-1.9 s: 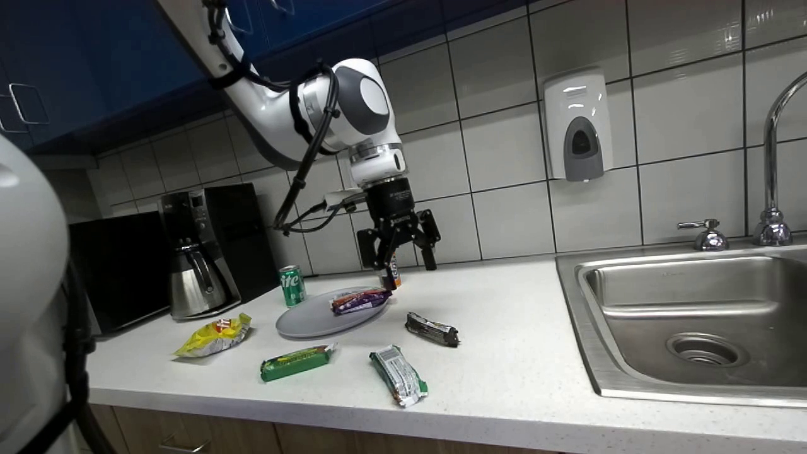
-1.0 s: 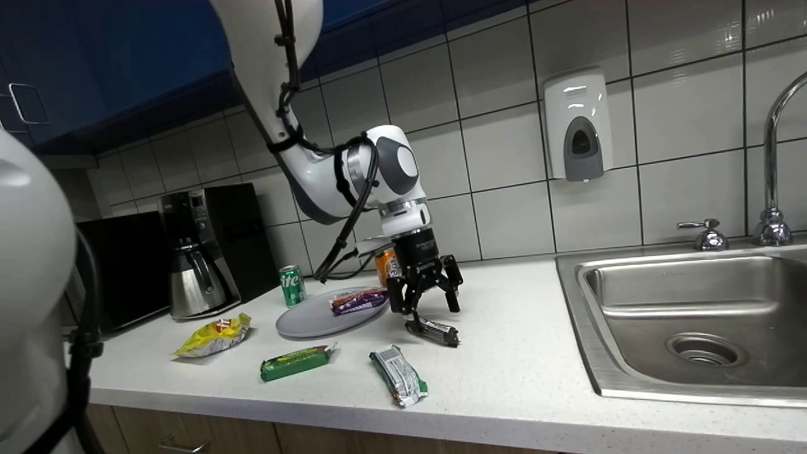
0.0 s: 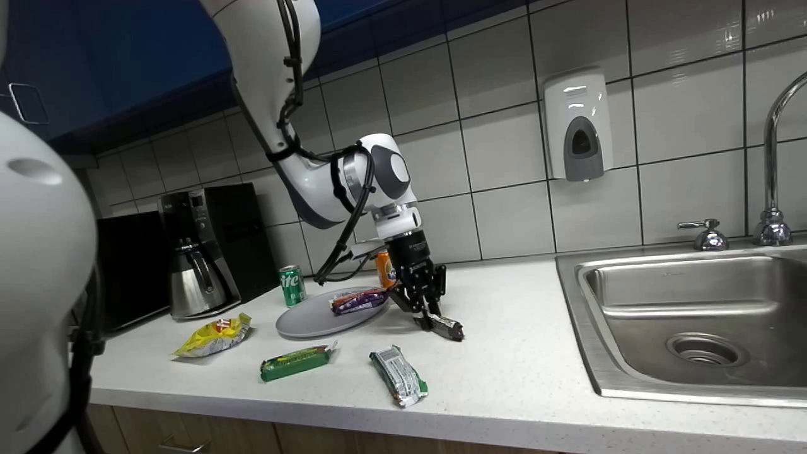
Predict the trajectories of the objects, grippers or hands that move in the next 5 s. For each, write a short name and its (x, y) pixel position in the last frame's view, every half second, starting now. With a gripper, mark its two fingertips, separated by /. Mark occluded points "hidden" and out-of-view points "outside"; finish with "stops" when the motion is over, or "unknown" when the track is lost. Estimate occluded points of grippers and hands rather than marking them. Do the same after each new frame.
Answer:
dark brown snack bar: (439, 325) (435, 313) (413, 287) (394, 277) (381, 276) (373, 283) (367, 290) (363, 295) (360, 298) (357, 303) (357, 304)
gripper: (428, 329)/(437, 322) (426, 316)/(434, 311) (405, 290)/(411, 285) (385, 281)/(390, 277) (373, 280)/(377, 276) (366, 289)/(368, 286) (358, 294)/(358, 291) (355, 298)/(354, 296) (354, 304)/(352, 301) (353, 305)/(350, 300) (350, 297)/(345, 287)

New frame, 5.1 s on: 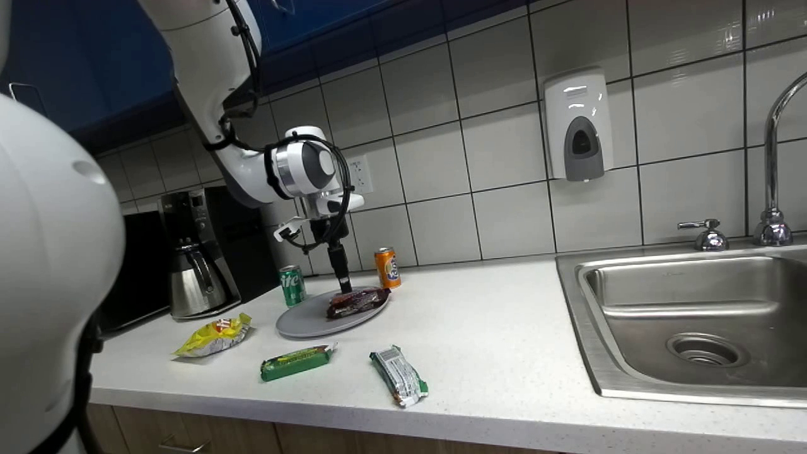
gripper: (349, 292)/(343, 281) (346, 273)/(340, 264) (345, 273)/(340, 264) (345, 273)/(340, 264) (345, 274)/(339, 265) (323, 274)/(322, 265) (305, 278)/(306, 268) (302, 285)/(304, 274) (294, 296)/(298, 286) (284, 308)/(292, 296) (280, 323)/(290, 310)

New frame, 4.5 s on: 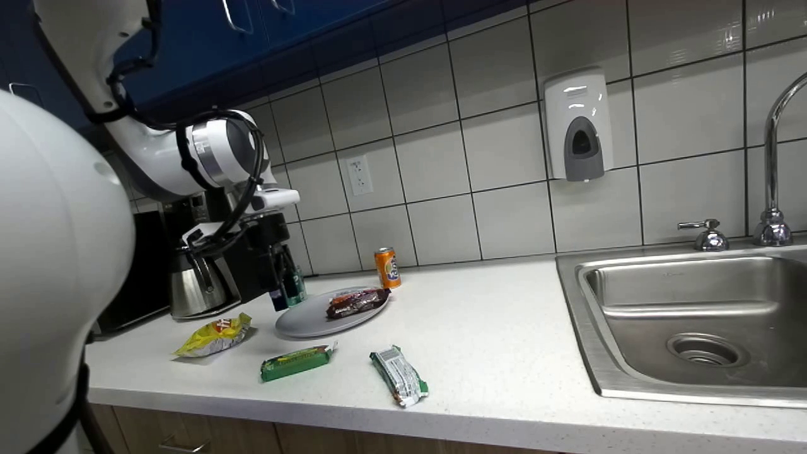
green snack bar: (296, 362) (296, 362) (296, 362) (296, 362) (296, 362) (296, 362) (296, 362) (296, 362) (296, 359) (295, 338) (297, 314)
gripper: (285, 307)/(292, 296) (279, 322)/(290, 310) (280, 338)/(292, 324) (281, 345)/(293, 330) (285, 350)/(297, 334) (287, 358)/(299, 341) (289, 366)/(300, 347) (292, 369)/(301, 354) (296, 368)/(301, 359) (294, 344)/(297, 336) (297, 320)/(299, 312)

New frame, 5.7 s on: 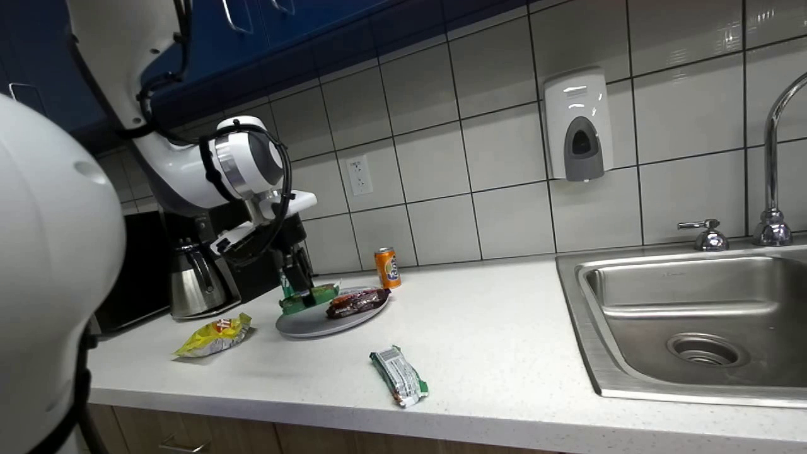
green snack bar: (309, 299) (314, 298) (311, 299) (308, 305) (306, 311) stops
gripper: (311, 303)/(312, 297) (318, 302)/(316, 296) (312, 302)/(308, 297) (314, 308)/(306, 305) (313, 310)/(302, 309) (314, 317)/(301, 316) (320, 311)/(293, 309) (319, 301)/(290, 299) (316, 290)/(287, 288) (315, 283)/(283, 283) (315, 282)/(283, 282)

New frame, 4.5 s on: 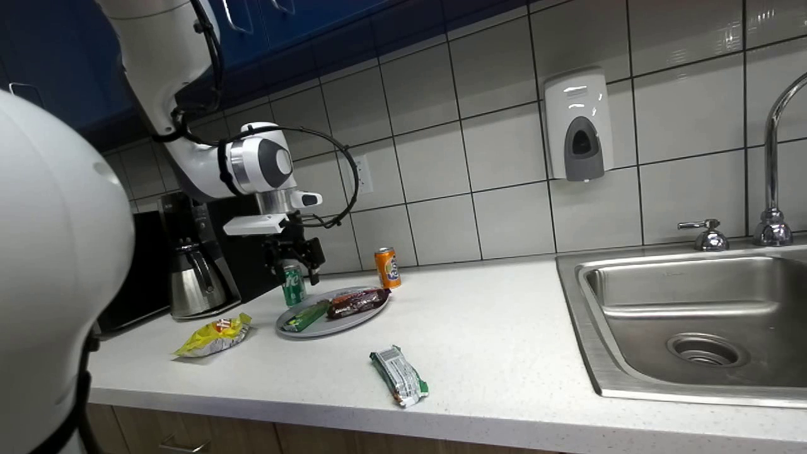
gripper: (315, 282)/(283, 283) (315, 282)/(283, 282) (315, 282)/(283, 282) (315, 283)/(283, 283) (315, 282)/(282, 284) (316, 278)/(281, 282) (318, 276)/(281, 281) (325, 278)/(285, 284) (347, 280)/(301, 288) (373, 281)/(323, 291) (391, 284)/(337, 294)

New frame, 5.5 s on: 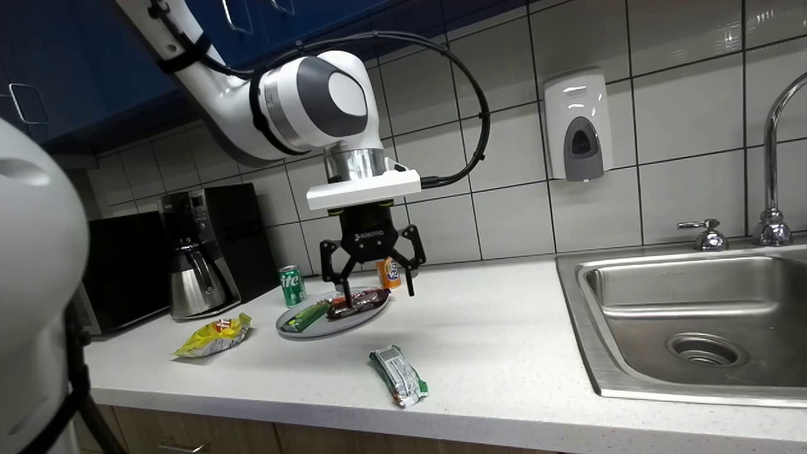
silver and green snack bar: (398, 376) (398, 376) (398, 376) (398, 376) (398, 376) (398, 376) (392, 359) (385, 340) (376, 323) (352, 317) (328, 310)
gripper: (409, 295)/(353, 307) (423, 303)/(366, 317) (426, 318)/(371, 333) (420, 341)/(364, 356) (420, 354)/(364, 369) (413, 365)/(374, 376) (407, 368)/(385, 374) (403, 346)/(382, 352) (387, 316)/(367, 321) (356, 308)/(338, 311) (340, 307)/(324, 308)

